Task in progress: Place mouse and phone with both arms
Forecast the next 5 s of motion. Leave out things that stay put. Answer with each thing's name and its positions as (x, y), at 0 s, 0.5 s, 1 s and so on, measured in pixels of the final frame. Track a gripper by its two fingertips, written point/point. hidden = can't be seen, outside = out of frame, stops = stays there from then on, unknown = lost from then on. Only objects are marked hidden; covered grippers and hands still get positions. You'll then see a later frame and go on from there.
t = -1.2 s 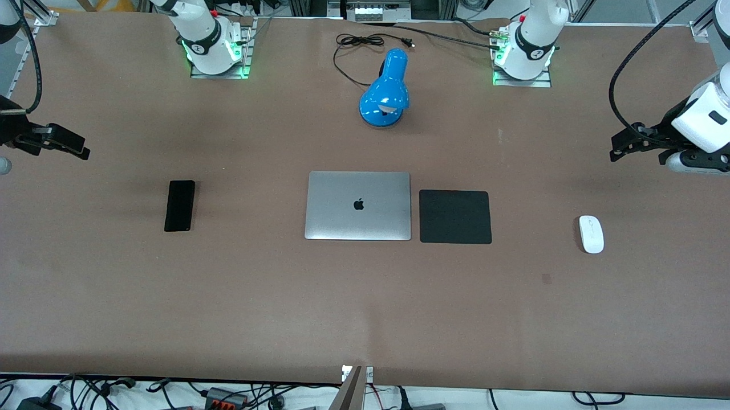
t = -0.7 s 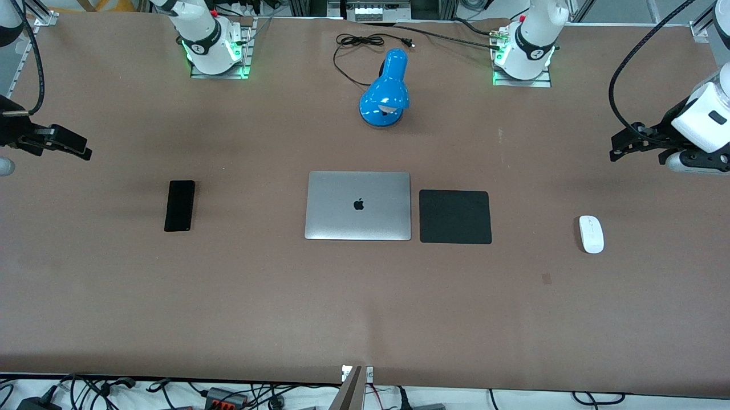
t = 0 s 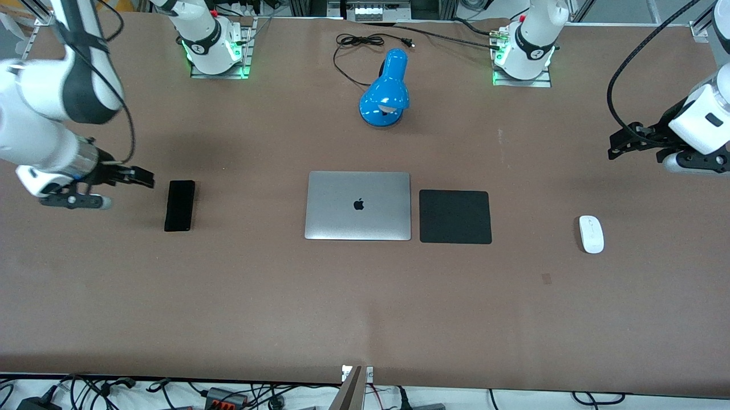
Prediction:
black smartphone: (179, 205) (179, 205) (179, 205) (179, 205) (179, 205) (179, 205) (179, 205) (179, 205) (186, 208) (214, 210) (265, 207)
white computer mouse: (591, 233) (591, 233) (591, 233) (591, 233) (591, 233) (603, 229) (611, 222) (595, 203) (524, 203) (478, 206) hidden
robot's left gripper: (610, 156)/(655, 159) (598, 176)/(637, 176) (600, 223)/(634, 225) (585, 235)/(617, 238) (577, 235)/(606, 238) (581, 236)/(601, 238) (606, 220)/(628, 223) (582, 204)/(606, 209) (502, 197)/(526, 198) (465, 211)/(486, 211) (453, 217)/(473, 217)
robot's right gripper: (116, 182)/(150, 184) (152, 198)/(182, 196) (164, 204)/(193, 200) (165, 205)/(194, 200) (167, 205)/(195, 201) (165, 205)/(193, 201) (162, 205)/(190, 201) (165, 205)/(191, 200) (167, 207)/(190, 203) (200, 206)/(224, 200) (256, 203)/(279, 201)

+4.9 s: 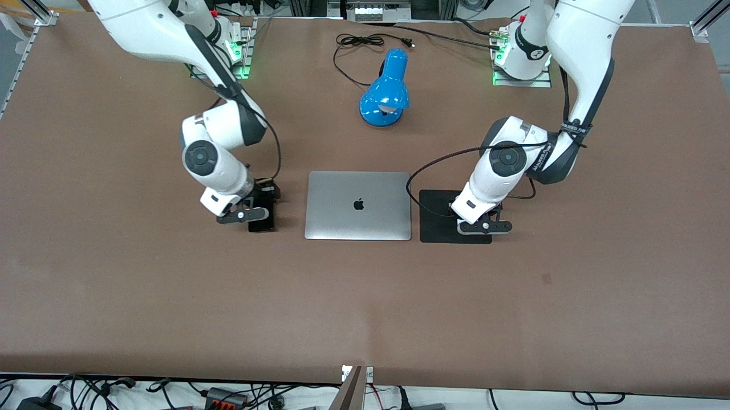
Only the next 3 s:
robot's left gripper: (456, 216)/(475, 216) (449, 220)/(469, 219) (457, 218)/(489, 217) (532, 200)/(574, 201) (589, 163)/(633, 167) (609, 151)/(652, 153) (611, 154)/(655, 156)
robot's right gripper: (248, 203)/(271, 199) (262, 204)/(286, 203) (233, 213)/(264, 214) (95, 199)/(132, 205) (34, 162)/(77, 166) (47, 154)/(89, 157) (45, 154)/(88, 157)

